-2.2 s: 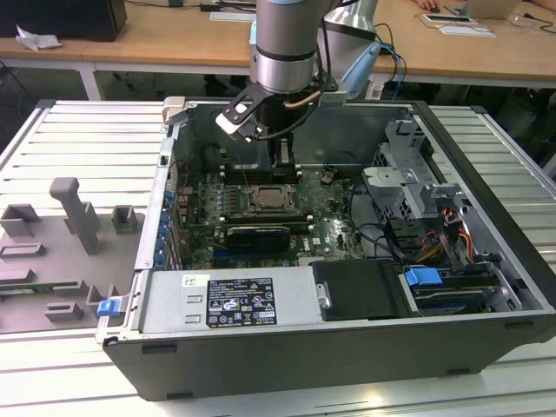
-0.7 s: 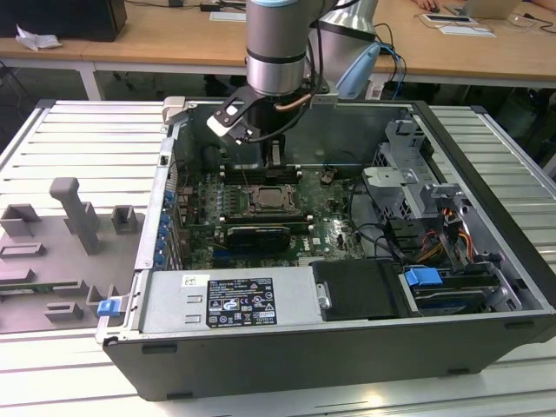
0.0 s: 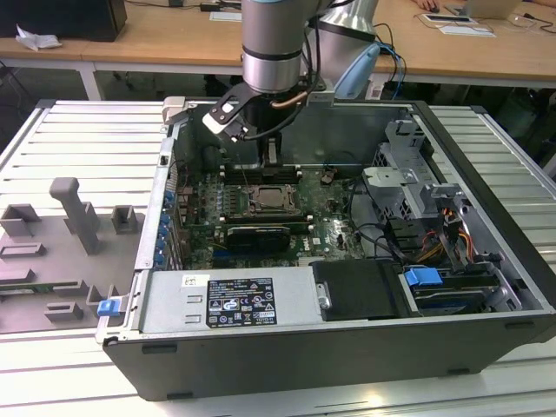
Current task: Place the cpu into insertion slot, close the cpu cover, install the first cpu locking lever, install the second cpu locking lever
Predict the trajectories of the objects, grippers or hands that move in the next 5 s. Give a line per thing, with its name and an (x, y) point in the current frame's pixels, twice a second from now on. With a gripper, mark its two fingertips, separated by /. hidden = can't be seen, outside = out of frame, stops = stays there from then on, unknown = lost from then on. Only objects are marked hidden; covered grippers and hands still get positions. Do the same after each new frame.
gripper: (268, 195)/(268, 195) (269, 186)/(269, 186) (269, 181)/(269, 181) stops

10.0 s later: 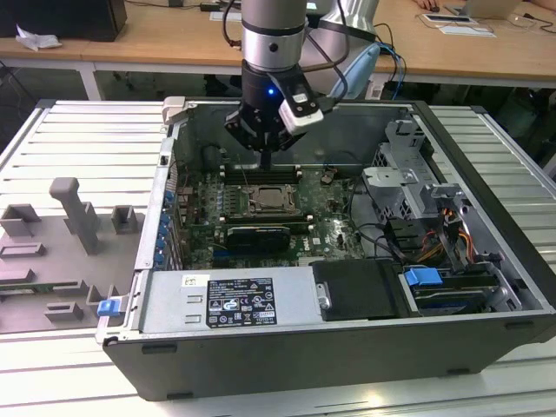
gripper: (266, 180)/(266, 180) (266, 180)/(266, 180) (263, 180)/(263, 180) (253, 181)/(253, 181) (249, 181)/(249, 181) (248, 181)/(248, 182) (246, 182)/(246, 182) (244, 182)/(244, 182) (242, 182)/(242, 182) (236, 183)/(236, 183) (231, 182)/(231, 182)

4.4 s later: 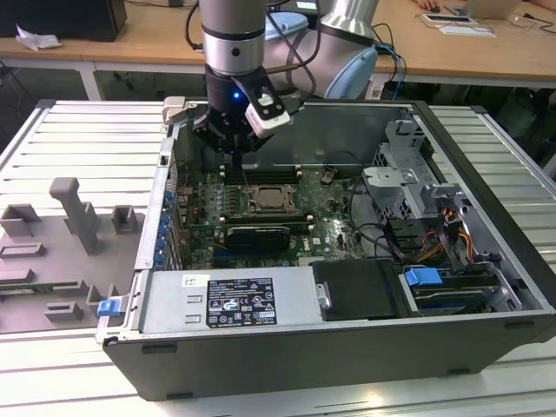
metal CPU locking lever: (243, 170) (243, 170) (243, 170) (243, 170) (244, 170) (247, 170) (259, 175) (266, 177) stops
gripper: (238, 183)/(237, 183) (231, 183)/(231, 183) (231, 178)/(230, 178) (231, 177)/(230, 177) (233, 176)/(233, 177) (240, 177)/(239, 177) (250, 176)/(249, 177) (256, 177)/(255, 177) stops

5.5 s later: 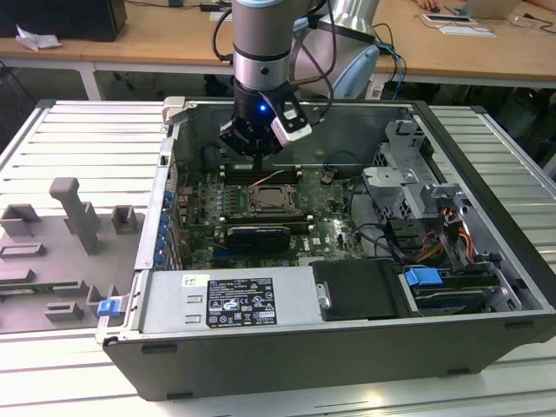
gripper: (258, 180)/(257, 180) (258, 181)/(258, 181) (258, 181)/(258, 181) (258, 182)/(258, 182) (259, 183)/(258, 183) (264, 182)/(264, 182) (269, 183)/(268, 183) (271, 184)/(271, 184) (276, 185)/(276, 185) (278, 188)/(278, 188) (279, 191)/(279, 191)

